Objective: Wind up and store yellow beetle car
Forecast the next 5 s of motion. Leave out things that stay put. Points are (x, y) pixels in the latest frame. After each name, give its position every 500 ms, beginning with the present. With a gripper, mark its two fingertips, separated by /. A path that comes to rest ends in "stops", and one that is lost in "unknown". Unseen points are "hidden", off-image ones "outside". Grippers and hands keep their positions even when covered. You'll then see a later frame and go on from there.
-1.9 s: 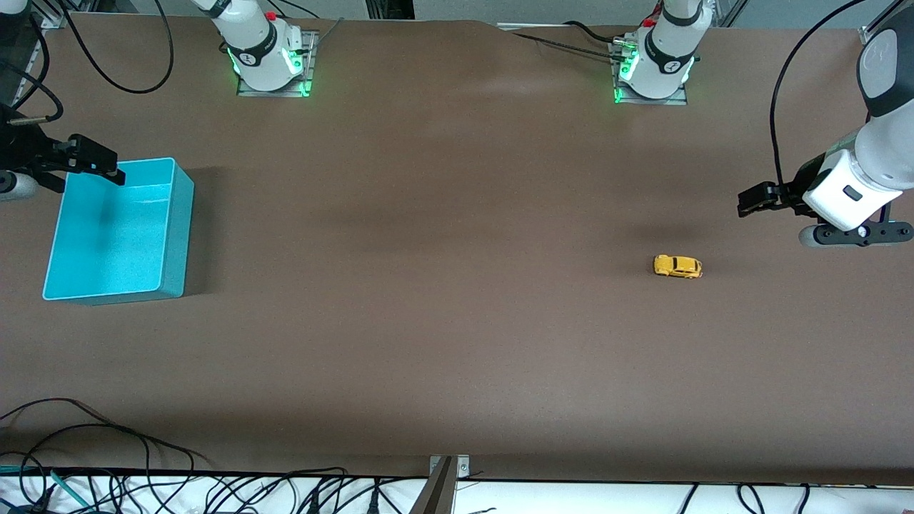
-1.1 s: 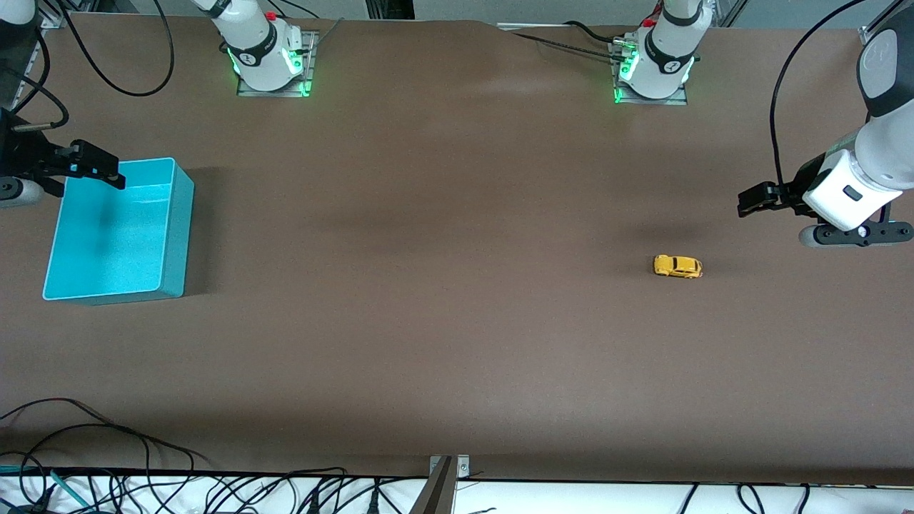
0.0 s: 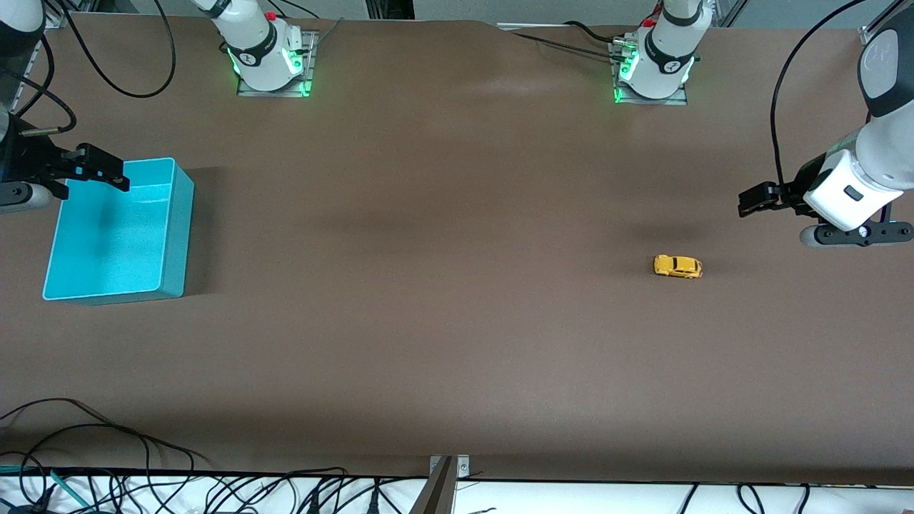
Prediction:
robot's left gripper: (742, 211)/(793, 210) (742, 211)/(793, 210) (741, 212)/(792, 210) (740, 212)/(792, 211) (740, 212)/(791, 210) (739, 212)/(790, 211) (738, 212)/(789, 211) (736, 214)/(786, 213) (732, 216)/(782, 215) (737, 230)/(781, 212) (729, 253)/(751, 214)

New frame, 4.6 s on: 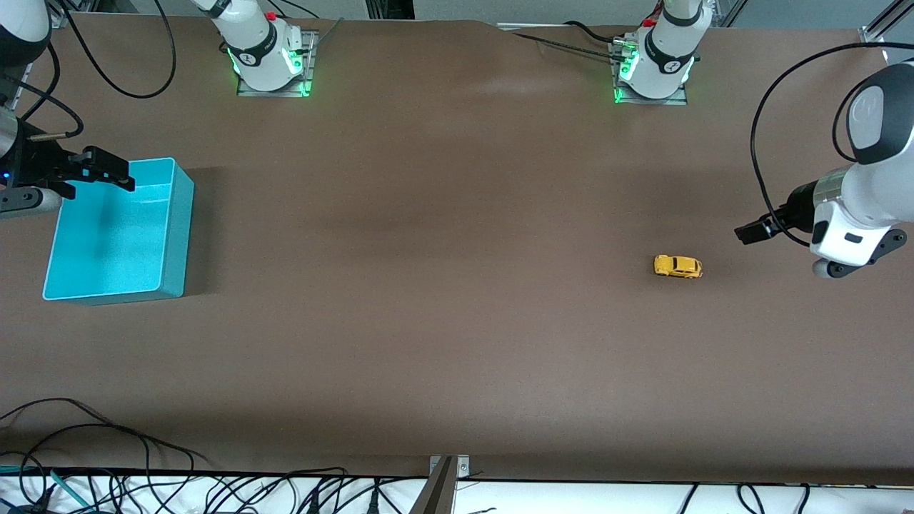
yellow beetle toy car: (678, 266) (678, 266) (678, 266) (678, 266) (678, 266) (678, 266) (677, 266) (667, 266) (634, 260) (591, 252) (583, 254)
robot's left gripper: (738, 234)/(779, 211) (727, 257)/(745, 218) (706, 269)/(710, 230) (694, 280)/(690, 243) (683, 283)/(678, 247) (676, 275)/(674, 255) (675, 272)/(674, 258) (668, 274)/(667, 259) (637, 267)/(637, 252) (586, 257)/(587, 242) (581, 260)/(580, 245)

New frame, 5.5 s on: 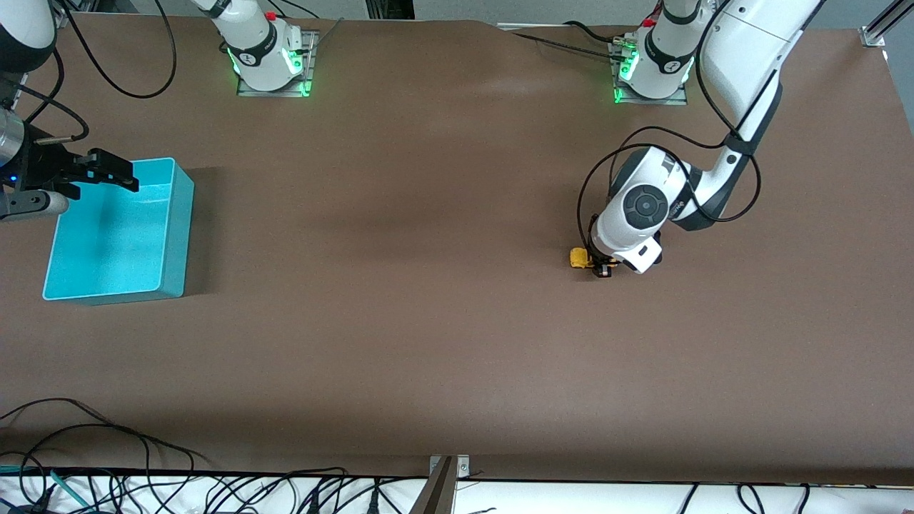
yellow beetle toy car: (593, 258) (622, 264) (649, 267) (668, 268) (674, 269) (679, 269) (660, 268) (515, 255) (386, 242) (318, 233) (250, 223)
robot's left gripper: (590, 263)/(588, 249) (618, 270)/(618, 255) (647, 274)/(647, 259) (665, 275)/(665, 261) (691, 278)/(690, 263) (689, 279)/(688, 259) (687, 287)/(686, 251) (686, 288)/(684, 252) (698, 295)/(701, 258) (731, 290)/(751, 254) (733, 280)/(769, 255)

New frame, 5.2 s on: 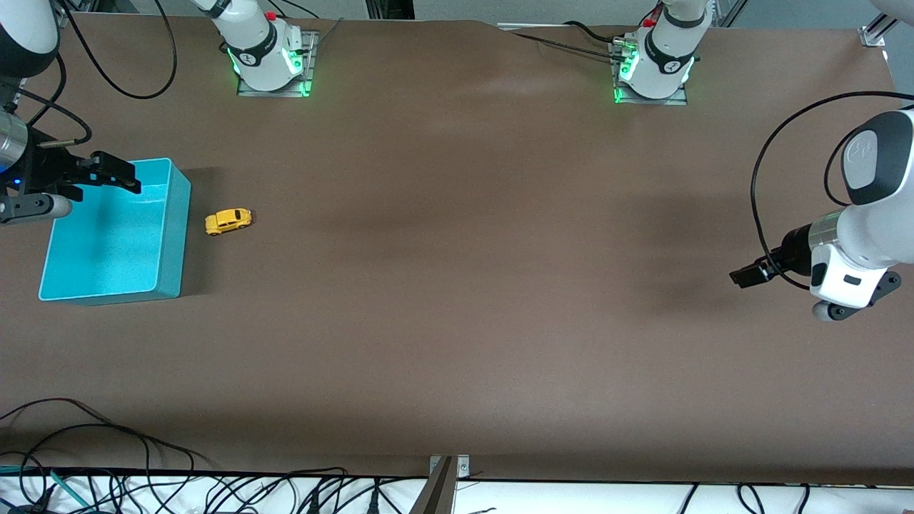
yellow beetle toy car: (228, 220) (228, 220) (228, 220) (228, 220) (228, 220) (228, 220) (228, 220) (228, 220) (222, 214) (210, 203) (165, 189)
robot's left gripper: (733, 275)/(773, 254) (740, 252)/(783, 236) (746, 246)/(790, 230) stops
robot's right gripper: (84, 196)/(137, 188) (115, 210)/(166, 200) (176, 228)/(222, 213) (187, 214)/(217, 182) (191, 222)/(204, 184) (212, 232)/(217, 196) (217, 224)/(220, 191) (221, 230)/(223, 198) (221, 226)/(223, 210) (202, 213)/(204, 196) (156, 201)/(156, 183)

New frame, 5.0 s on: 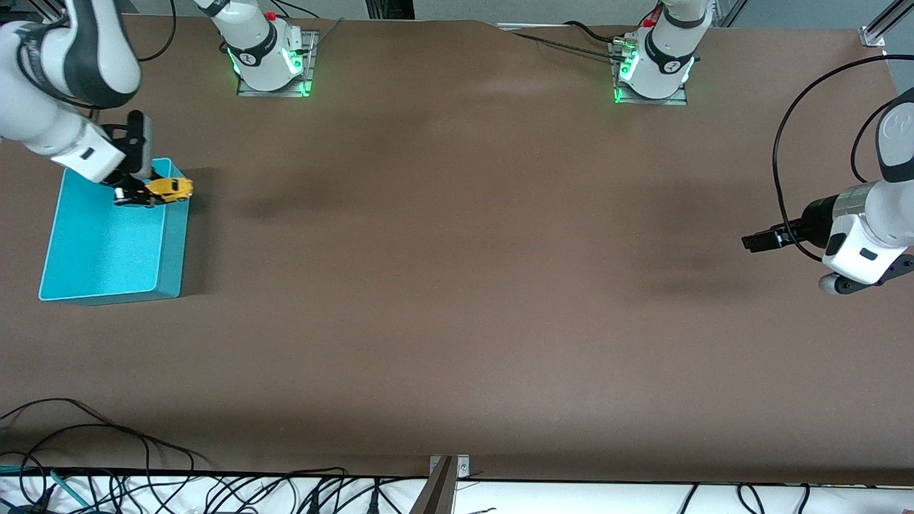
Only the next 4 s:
yellow beetle toy car: (169, 188) (120, 202) (134, 218) stops
robot's right gripper: (160, 201)/(161, 183) (113, 215)/(111, 197) (132, 229)/(129, 212) (133, 225)/(129, 208) (127, 237)/(121, 203) (101, 226)/(109, 187) (112, 221)/(142, 187) (128, 205)/(173, 186) (108, 168)/(158, 161)

